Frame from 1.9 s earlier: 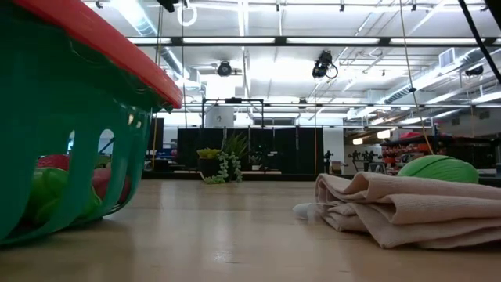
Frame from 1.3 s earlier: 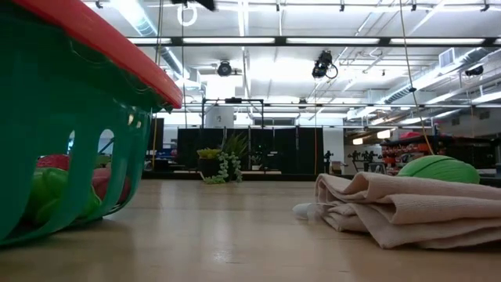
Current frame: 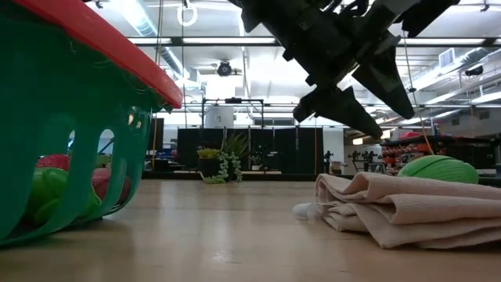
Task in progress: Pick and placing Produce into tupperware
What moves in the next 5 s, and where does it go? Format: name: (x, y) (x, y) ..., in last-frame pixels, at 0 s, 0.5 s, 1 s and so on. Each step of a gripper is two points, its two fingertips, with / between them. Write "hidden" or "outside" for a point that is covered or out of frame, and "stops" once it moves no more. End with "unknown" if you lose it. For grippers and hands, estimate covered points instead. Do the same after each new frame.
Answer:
toy corn with green husk: (438, 174) (438, 174) (438, 174) (458, 174) (462, 174) (465, 175) (464, 175) (464, 175) (460, 175) (457, 175) (442, 174)
robot's left gripper: (377, 136)/(406, 118) (398, 156)/(436, 138) (394, 169)/(432, 154) (401, 197)/(443, 186) (412, 189)/(455, 176) (413, 187)/(456, 175) (414, 187)/(456, 174) (415, 186)/(457, 173) (411, 184)/(450, 172) (412, 183)/(451, 170) (421, 174)/(461, 159)
robot's right gripper: (404, 32)/(410, 38) (401, 34)/(408, 39) (400, 34)/(408, 40) (399, 34)/(407, 39) (398, 34)/(405, 39) (411, 32)/(415, 40) outside outside outside (496, 182)/(496, 182) (463, 171)/(463, 171)

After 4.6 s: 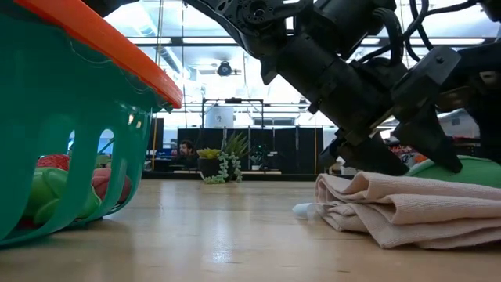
toy corn with green husk: (456, 175) (438, 174) (422, 173) (410, 165) (356, 116) (233, 45) (160, 2) hidden hidden hidden (39, 190)
robot's left gripper: (413, 182)/(452, 169) (423, 177)/(464, 160) (413, 194)/(455, 182) (412, 194)/(449, 182) (359, 135)/(386, 114) (264, 67)/(278, 34) outside outside outside outside outside
robot's right gripper: (486, 180)/(486, 180) (464, 171)/(464, 171) (465, 172)/(465, 172) (446, 148)/(446, 149) (391, 38)/(391, 38) outside outside stops

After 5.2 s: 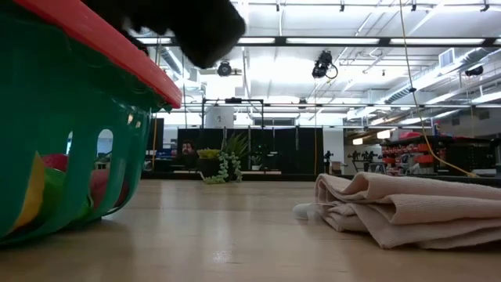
robot's left gripper: (52, 104)/(35, 70) outside outside outside outside outside (126, 9)/outside (128, 13)/outside (131, 50)/(117, 26) (130, 61)/(118, 41) (126, 85)/(114, 67)
robot's right gripper: outside outside outside outside outside outside outside outside (414, 28)/(413, 29) stops

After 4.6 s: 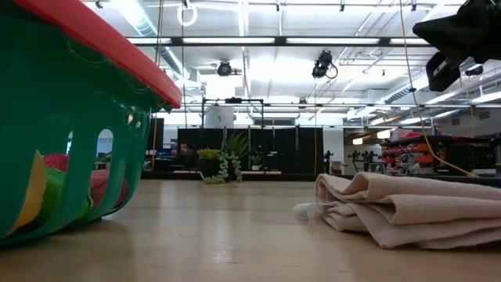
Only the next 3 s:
robot's left gripper: (129, 73)/(116, 55) (126, 85)/(114, 67) stops

